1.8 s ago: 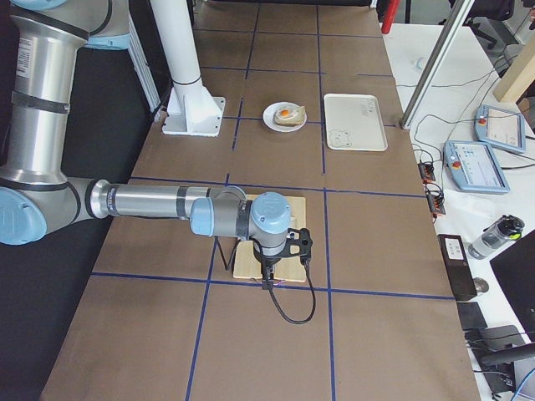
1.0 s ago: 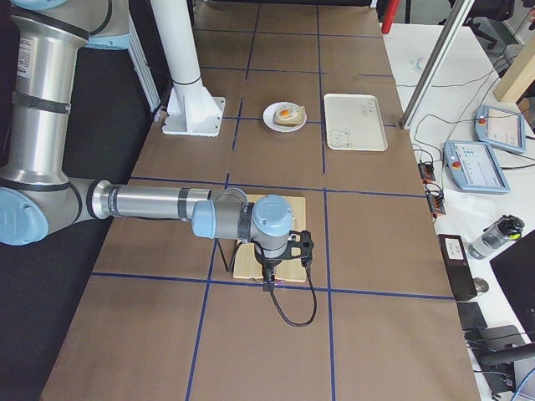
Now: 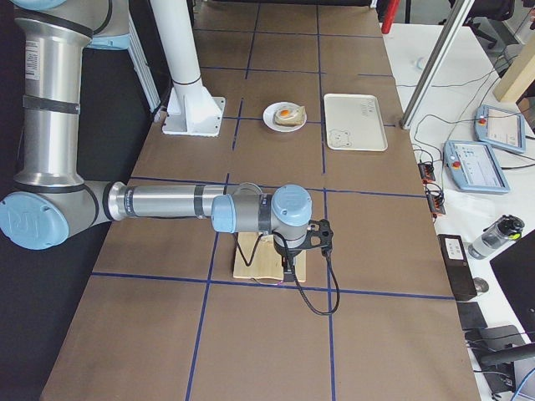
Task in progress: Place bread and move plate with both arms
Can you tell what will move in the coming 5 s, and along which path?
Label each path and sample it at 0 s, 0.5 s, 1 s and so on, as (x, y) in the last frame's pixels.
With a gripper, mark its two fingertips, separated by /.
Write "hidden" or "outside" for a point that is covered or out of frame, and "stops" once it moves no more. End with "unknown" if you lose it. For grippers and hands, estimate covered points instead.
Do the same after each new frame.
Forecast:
plain bread slice: hidden hidden hidden (279, 236) (279, 236) (279, 236) (279, 236) (279, 236) (281, 231) (293, 204) (304, 177)
robot's right gripper: (287, 245)/(288, 275) (290, 235)/(289, 262) (283, 227)/(281, 251) (279, 229)/(278, 252) (277, 229)/(276, 249) (278, 233)/(278, 249) (279, 238)/(278, 246) (278, 241)/(278, 243) (278, 240)/(278, 241) (283, 221)/(283, 222) (295, 190)/(295, 191)

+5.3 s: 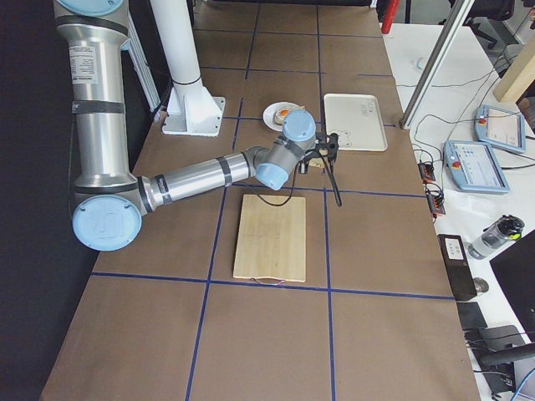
plain bread slice: (310, 161) (300, 133) (290, 106) (287, 104) (287, 110) (286, 111) (286, 110) hidden hidden hidden hidden
robot's left gripper: outside outside outside outside outside outside outside outside (311, 17)/(312, 17) (309, 44)/(312, 43) (297, 68)/(301, 65)
robot's right gripper: (306, 161)/(306, 162) (307, 111)/(306, 112) (285, 103)/(285, 104) (283, 107)/(283, 108) (284, 114)/(284, 115) (285, 110)/(285, 120) (296, 105)/(294, 123) (307, 113)/(306, 130) (314, 132)/(316, 149) (317, 152)/(322, 171) (318, 167)/(325, 188)

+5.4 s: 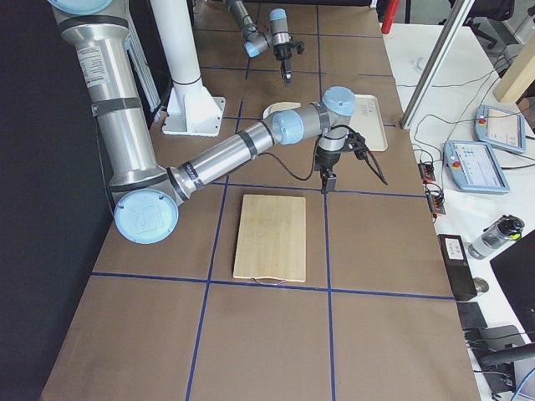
plain bread slice: (286, 110) (286, 110) (286, 110) (286, 110) (286, 109) (286, 109) (297, 103) (312, 95) (331, 101) (350, 108) (359, 111)
white round plate: (284, 117) (284, 117) (284, 117) (284, 117) (284, 116) (284, 115) (295, 108) (309, 99) (328, 105) (347, 112) (356, 115)
robot's left gripper: (289, 86)/(291, 83) (288, 97)/(290, 95) (287, 101)/(288, 100) (284, 105)/(285, 104) (281, 109)/(282, 108) (281, 109)/(282, 108) (287, 101)/(287, 101) (302, 91)/(303, 90) (333, 96)/(333, 96) (344, 107)/(345, 107) (342, 105)/(347, 103)
robot's right gripper: (317, 171)/(324, 192) (318, 171)/(324, 192) (317, 171)/(324, 193) (317, 172)/(324, 193) (317, 172)/(324, 193) (317, 172)/(323, 193) (317, 174)/(322, 196) (316, 182)/(322, 204) (312, 193)/(318, 217) (313, 195)/(319, 220) (312, 199)/(318, 223)

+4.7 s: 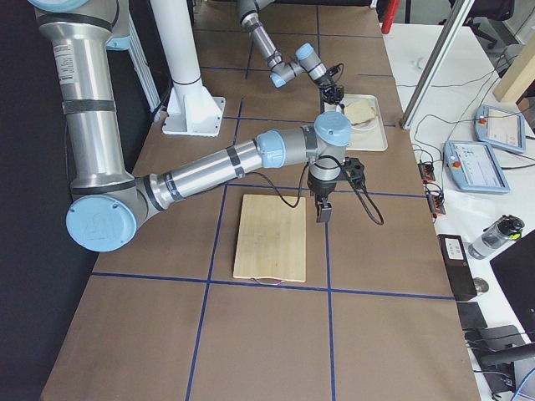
robot's left gripper: (344, 108)/(346, 108) (340, 92)/(350, 89) (341, 47)/(351, 47) (342, 7)/(346, 12) outside outside outside/(295, 1) stops
robot's right gripper: (313, 196)/(319, 221) (311, 201)/(316, 226) (308, 203)/(313, 228) (303, 210)/(307, 235) (296, 219)/(298, 246) (282, 234)/(283, 262) (278, 239)/(277, 268) (277, 246)/(275, 275) (275, 251)/(273, 280) (275, 259)/(272, 289) (275, 262)/(272, 292)

